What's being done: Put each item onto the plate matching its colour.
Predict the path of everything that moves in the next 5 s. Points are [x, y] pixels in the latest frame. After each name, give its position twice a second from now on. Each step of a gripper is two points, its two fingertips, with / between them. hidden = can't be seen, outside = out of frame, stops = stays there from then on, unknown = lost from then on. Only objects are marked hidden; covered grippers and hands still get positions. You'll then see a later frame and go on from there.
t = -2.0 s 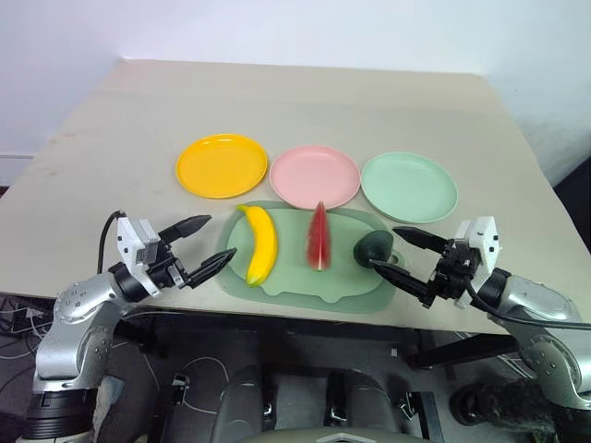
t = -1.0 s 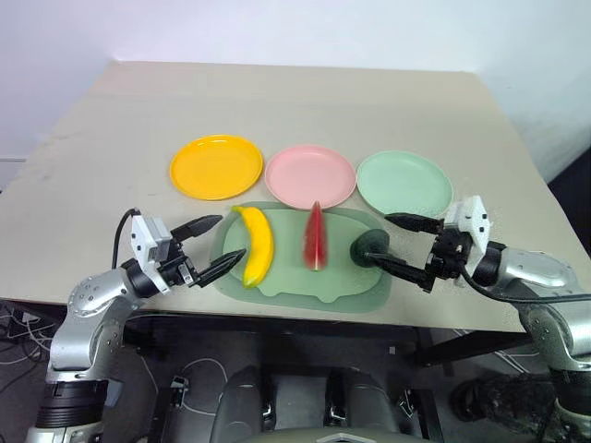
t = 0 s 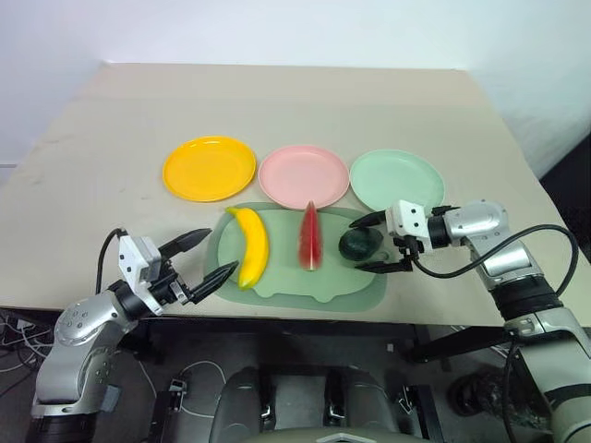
dark green avocado: [360, 244] [355, 228] [395, 172] [398, 176] [397, 180] [400, 185] [398, 187] hidden hidden hidden hidden
red watermelon slice: [309, 238] [309, 238] [309, 238] [309, 238] [309, 238] [309, 238] [306, 240] [301, 221] [294, 190] [286, 159] [292, 160]
left gripper: [211, 230]/[239, 261] [207, 223]/[235, 255] [206, 219]/[235, 250] [206, 216]/[236, 248] [207, 216]/[236, 247] [214, 214]/[242, 246] [219, 217]/[247, 248] [219, 217]/[247, 248] [216, 216]/[246, 246] [214, 215]/[245, 245] [208, 219]/[240, 249]
right gripper: [348, 226]/[354, 267] [349, 211]/[347, 246] [399, 163]/[381, 185] [393, 168]/[372, 186] [380, 173]/[354, 186] [329, 214]/[302, 228] [319, 230]/[297, 248] [314, 215]/[293, 237] [306, 188]/[287, 215] [297, 162]/[280, 192] [291, 156]/[287, 184]

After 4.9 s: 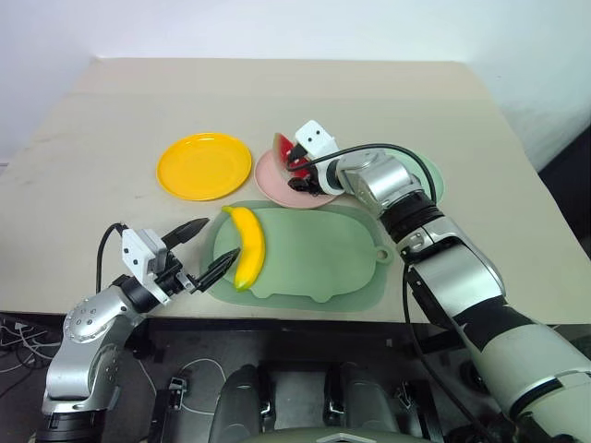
red watermelon slice: [292, 158] [291, 167] [298, 170] [301, 170] [304, 171] stops
yellow banana: [248, 247] [244, 248] [245, 248] [247, 248] [250, 247] [252, 246] [253, 243] [255, 238] [257, 201] [205, 167] [196, 153]
left gripper: [209, 219]/[240, 248] [206, 221]/[238, 250] [205, 219]/[235, 248] [210, 215]/[243, 242] [223, 218]/[260, 237] [238, 228]/[277, 239] [242, 234]/[281, 241] [242, 234]/[269, 238] [244, 204]/[266, 209] [193, 179]/[216, 176] [184, 155]/[209, 151]
right gripper: [292, 155]/[287, 183] [288, 158]/[284, 187] [318, 134]/[292, 161] [335, 183]/[312, 214] [344, 201]/[321, 233] [348, 196]/[325, 229] [354, 193]/[330, 224] [360, 194]/[335, 223] [362, 195]/[336, 222] [360, 192]/[334, 220] [361, 190]/[335, 217]

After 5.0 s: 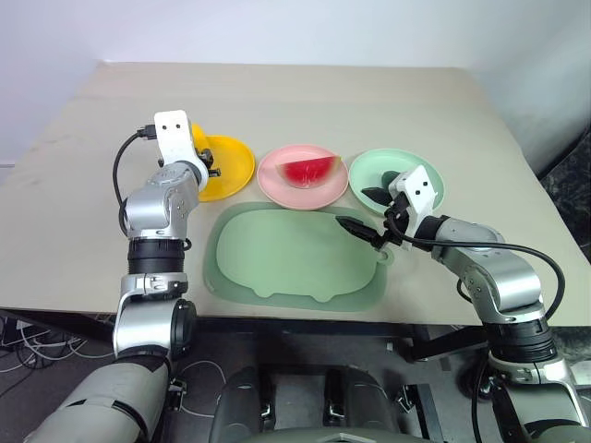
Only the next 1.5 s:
yellow banana: [196, 153] [194, 162] [200, 167] [204, 169]
left gripper: [184, 155]/[209, 151] [178, 153]/[223, 147] [218, 176]/[256, 191] [250, 192]/[279, 224]

